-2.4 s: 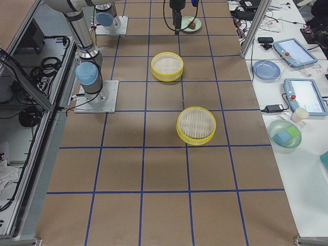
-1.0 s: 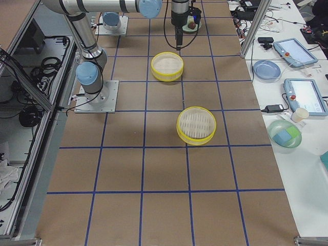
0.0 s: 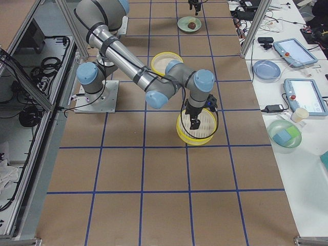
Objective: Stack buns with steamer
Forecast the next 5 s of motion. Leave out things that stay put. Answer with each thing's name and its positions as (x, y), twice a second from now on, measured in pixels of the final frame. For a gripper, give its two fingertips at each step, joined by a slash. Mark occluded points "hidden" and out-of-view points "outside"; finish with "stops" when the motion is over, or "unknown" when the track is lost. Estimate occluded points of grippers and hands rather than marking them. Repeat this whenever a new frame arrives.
yellow steamer tray: (196, 126) (192, 126) (188, 126) (183, 126) (179, 113) (176, 97) (172, 74) (171, 69) stops
robot's left gripper: (191, 11)/(197, 16) (193, 15)/(199, 19) (192, 17)/(198, 21) (192, 20)/(196, 23) (194, 21)/(195, 22) (195, 18)/(196, 18) (194, 23)/(194, 23) (183, 39)/(184, 39) (174, 50)/(174, 51) (168, 53)/(170, 56) (167, 49)/(171, 56)
robot's right gripper: (187, 114)/(192, 128) (188, 129)/(191, 142) (189, 136)/(191, 143) (189, 139)/(190, 140) (187, 131)/(188, 133) (183, 110)/(183, 111) (178, 86)/(178, 87) (177, 81)/(177, 82) (176, 81)/(177, 82) stops

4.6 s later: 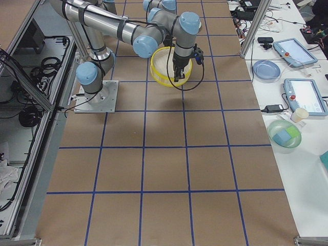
yellow steamer tray: (171, 67) (170, 66) (170, 65) (170, 63) (169, 61) (169, 59) stops
brown bun: hidden hidden hidden hidden hidden (192, 25) (192, 25) (192, 25) (191, 24) (188, 17) (185, 11)
robot's left gripper: (167, 52)/(171, 56) (167, 49)/(172, 55) (173, 42)/(177, 48) (185, 24)/(189, 30) (190, 12)/(191, 19) (194, 17)/(194, 23) (194, 20)/(193, 25) (192, 23)/(192, 28) (192, 25)/(192, 27) (193, 19)/(193, 19) (189, 11)/(189, 12)
robot's right gripper: (176, 80)/(176, 81) (174, 80)/(174, 81) (174, 79)/(174, 80) (174, 75)/(174, 76) (171, 71)/(171, 72) (168, 68)/(168, 69) stops

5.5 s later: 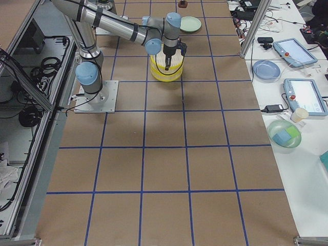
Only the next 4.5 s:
brown bun: (182, 4) (178, 11) (174, 17) (171, 25) (168, 38) (165, 50) (163, 58) stops
robot's left gripper: (183, 5)/(183, 5) (179, 2)/(179, 2) (175, 10)/(176, 10) (172, 25)/(172, 26) (171, 42)/(172, 43) (170, 41)/(172, 47) (175, 27)/(176, 34) (181, 3)/(181, 9) outside outside
robot's right gripper: (167, 69)/(167, 70) (166, 68)/(165, 71) (172, 58)/(172, 66) (179, 33)/(179, 43) (178, 19)/(178, 29) (175, 20)/(176, 31) stops

